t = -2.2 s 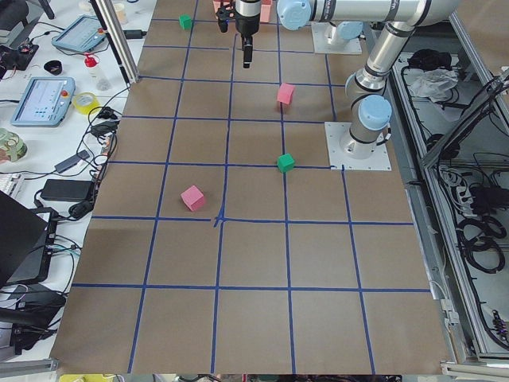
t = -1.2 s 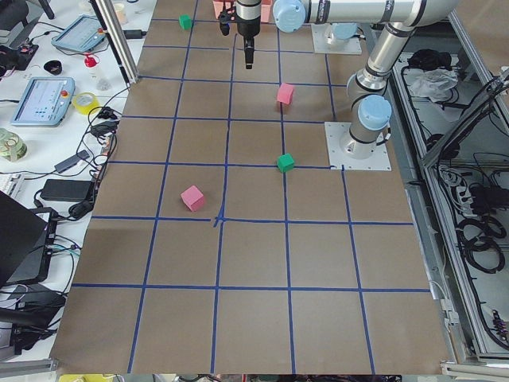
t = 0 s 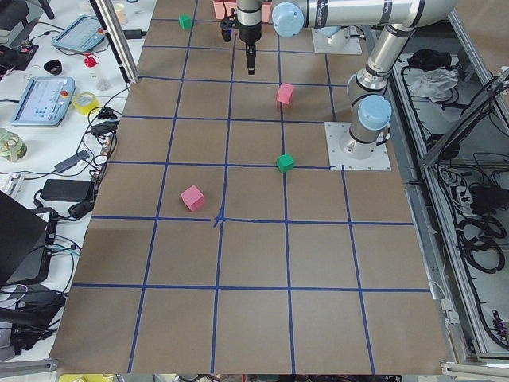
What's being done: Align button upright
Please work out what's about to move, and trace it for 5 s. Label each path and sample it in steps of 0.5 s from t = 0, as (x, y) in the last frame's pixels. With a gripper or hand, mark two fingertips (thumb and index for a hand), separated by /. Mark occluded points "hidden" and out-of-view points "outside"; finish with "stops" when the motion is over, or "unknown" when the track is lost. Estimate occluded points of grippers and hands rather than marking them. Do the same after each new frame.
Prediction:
robot's right gripper: outside outside outside outside (240, 0)/outside (239, 3)/outside (239, 5)/outside (241, 7)/outside (244, 7)/outside (245, 9)/(243, 2) (245, 9)/(244, 5)

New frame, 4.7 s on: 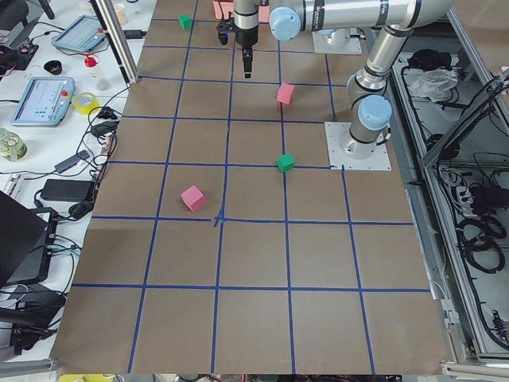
yellow-capped push button: hidden hidden hidden hidden hidden (224, 55) (227, 64) (230, 75) (230, 78) (229, 82) (229, 83)
robot's right gripper: (245, 9)/(243, 3) (245, 8)/(244, 5) outside outside (224, 6)/(224, 1) (222, 48)/(224, 44) (227, 76)/(230, 71) (228, 85)/(230, 80) (228, 86)/(231, 80) (226, 70)/(230, 59) (232, 17)/(234, 7)

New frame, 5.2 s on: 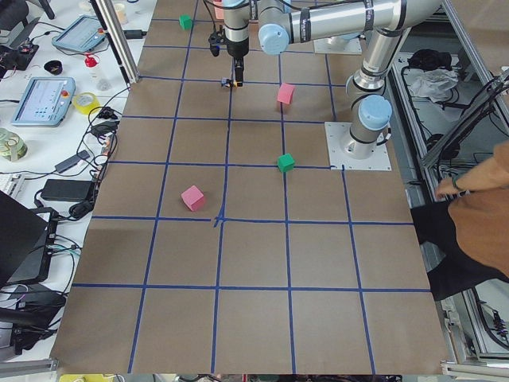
human hand: (437, 190)/(438, 197) (460, 136)/(460, 142) (465, 86)/(467, 93) outside outside outside outside outside outside outside outside
robot's left gripper: (239, 86)/(239, 70) (234, 87)/(233, 70) (233, 87)/(234, 71) (233, 86)/(234, 71) (232, 88)/(234, 73) (233, 89)/(234, 77) (235, 85)/(235, 79) (237, 80)/(236, 75) (239, 71)/(234, 66) stops

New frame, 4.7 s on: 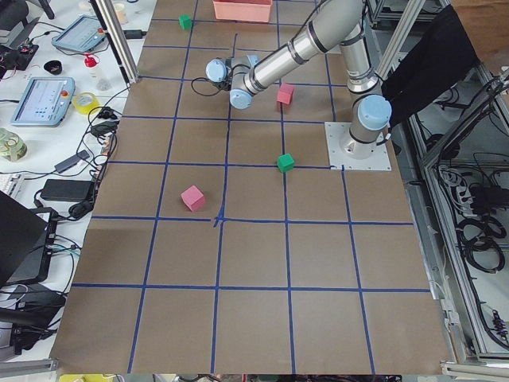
robot's left gripper: (238, 65)/(232, 63) (241, 68)/(234, 66) (243, 69)/(237, 67) (243, 69)/(237, 68) (243, 72)/(233, 70) (245, 73)/(228, 71) (233, 78)/(215, 74) (224, 83)/(206, 73) (218, 92)/(210, 74) (221, 72)/(219, 53) (229, 70)/(230, 53)

